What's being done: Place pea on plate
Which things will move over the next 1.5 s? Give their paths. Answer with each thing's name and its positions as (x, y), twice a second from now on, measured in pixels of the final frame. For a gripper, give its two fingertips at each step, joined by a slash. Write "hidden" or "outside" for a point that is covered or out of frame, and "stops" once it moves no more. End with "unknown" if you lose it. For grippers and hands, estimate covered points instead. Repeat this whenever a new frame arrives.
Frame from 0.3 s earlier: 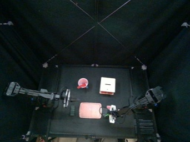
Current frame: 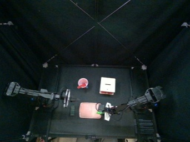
green pea pod: (101, 113) (94, 110) (91, 109) (91, 109)
robot's right gripper: (99, 115)/(100, 110) (92, 113)/(93, 108) (90, 112)/(91, 107) (90, 112)/(92, 106)

